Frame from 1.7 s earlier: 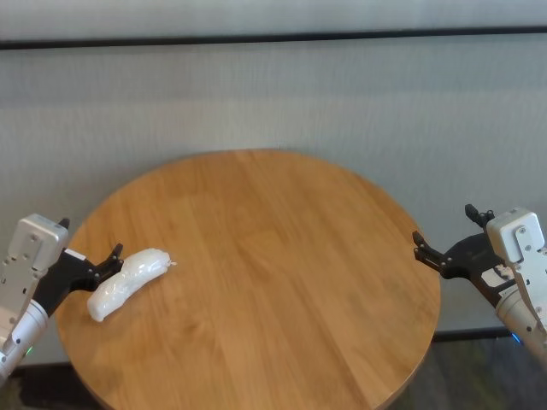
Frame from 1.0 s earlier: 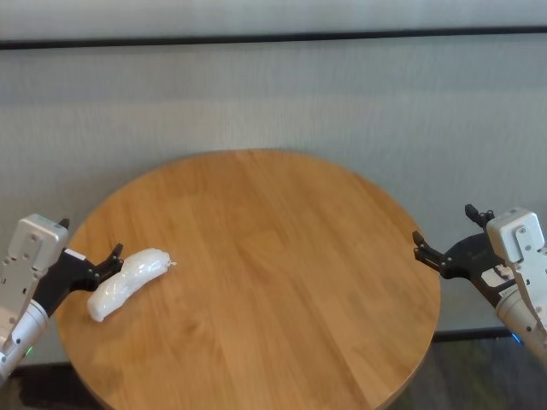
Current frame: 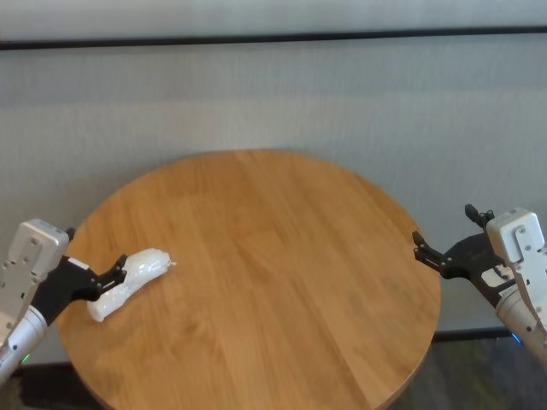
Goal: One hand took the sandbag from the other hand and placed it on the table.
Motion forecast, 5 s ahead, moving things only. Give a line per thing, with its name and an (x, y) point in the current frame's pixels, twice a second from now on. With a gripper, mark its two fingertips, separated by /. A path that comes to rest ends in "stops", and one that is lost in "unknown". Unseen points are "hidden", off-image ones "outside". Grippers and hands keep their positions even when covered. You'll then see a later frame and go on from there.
robot's left gripper: (74, 218)/(122, 244) (83, 229)/(128, 258) (89, 233)/(132, 264) (94, 240)/(134, 270) (96, 244)/(134, 273) (99, 247)/(137, 277) (99, 253)/(135, 282) (99, 260)/(136, 288) (101, 264)/(137, 292) (102, 265)/(137, 292) (106, 266)/(134, 288)

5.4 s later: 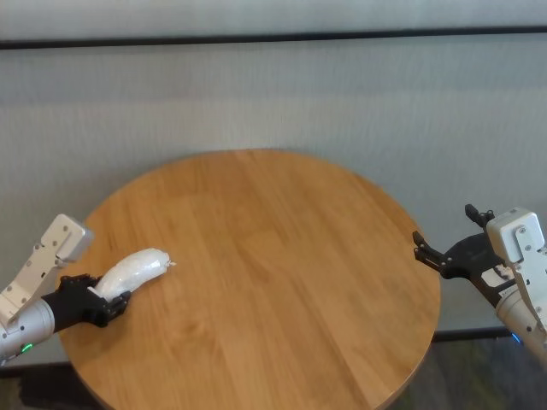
white sandbag: (127, 279) (127, 279) (127, 279) (127, 279) (127, 279) (131, 276) (138, 269) (145, 264) (152, 254) (160, 239) (176, 219)
robot's left gripper: (109, 268)/(130, 284) (112, 270)/(127, 282) (112, 270)/(127, 282) (112, 270)/(127, 282) (112, 270)/(127, 282) (115, 266)/(130, 277) (122, 260)/(137, 272) (129, 257)/(143, 270) (135, 245)/(150, 258) (144, 230)/(159, 243) (159, 210)/(174, 224)

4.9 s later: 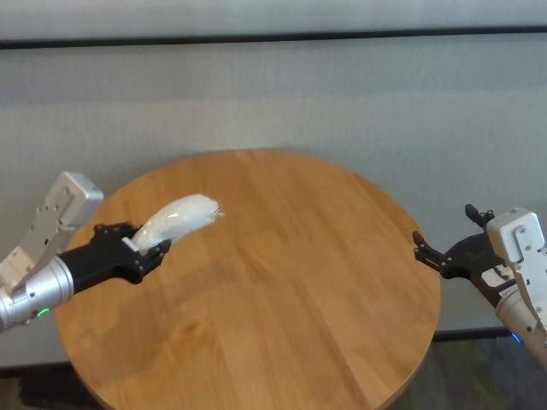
white sandbag: (171, 224) (197, 202) (221, 203) (242, 205) (250, 203) stops
robot's left gripper: (156, 214)/(170, 229) (180, 194)/(195, 210) (209, 189)/(224, 206) (228, 194)/(242, 212) (237, 193)/(251, 212) stops
robot's right gripper: (415, 231)/(462, 207) (415, 231)/(462, 207) (415, 231)/(462, 207) (415, 231)/(462, 207) (415, 231)/(462, 207) (415, 231)/(462, 207) (415, 231)/(462, 207) (415, 231)/(462, 207) (415, 231)/(462, 207) (410, 224)/(457, 201) (394, 208)/(439, 189)

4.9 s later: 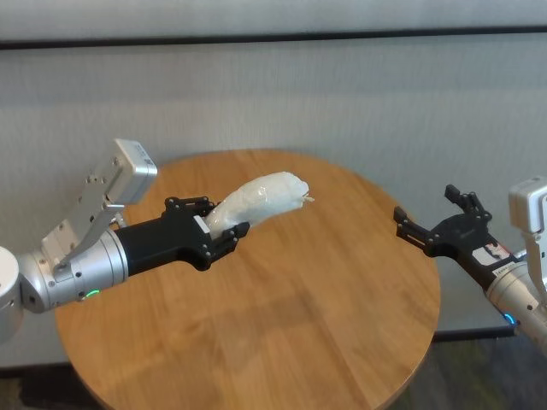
robot's right gripper: (398, 211)/(444, 191) (378, 198)/(420, 183) (355, 194)/(394, 178) (333, 197)/(372, 179) (319, 195)/(353, 179) (311, 193)/(336, 180) (303, 194)/(319, 183) (293, 193)/(305, 186) (286, 189)/(295, 185) (277, 187)/(285, 184) (269, 188)/(278, 185)

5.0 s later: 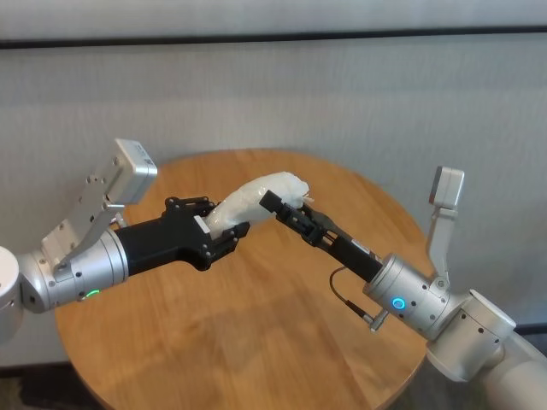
robot's left gripper: (236, 192)/(250, 211) (236, 192)/(250, 211) (236, 192)/(250, 211) (236, 192)/(250, 211) (236, 192)/(250, 211) (236, 192)/(250, 211) (236, 192)/(250, 211) (236, 192)/(250, 211) (235, 189)/(253, 214) (229, 182)/(259, 221) (226, 179)/(260, 225)

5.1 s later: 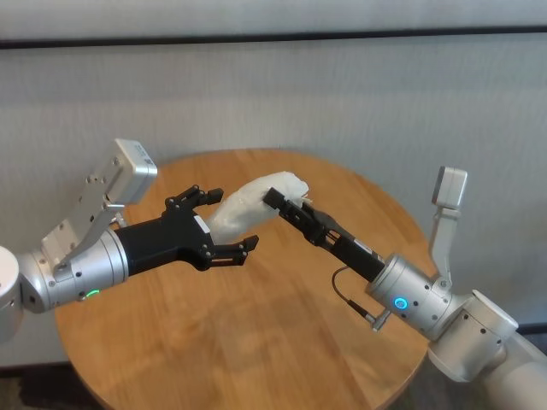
white sandbag: (253, 204) (255, 201) (259, 201) (261, 201) (263, 201) (265, 200) (268, 199) (277, 200) (301, 204) (327, 212) (344, 217)
robot's left gripper: (226, 179)/(260, 225) (226, 179)/(260, 225) (226, 179)/(260, 225) (226, 178)/(260, 224) (205, 156)/(245, 197) (165, 137)/(213, 168) (152, 148)/(201, 173) stops
robot's right gripper: (273, 184)/(278, 183) (275, 182)/(281, 180) (277, 182)/(284, 180) (279, 181)/(287, 179) (281, 181)/(289, 179) (283, 180)/(291, 178) (285, 179)/(293, 178) (294, 180)/(304, 178) (314, 182)/(326, 180) (338, 187)/(353, 185) (357, 197)/(373, 196)

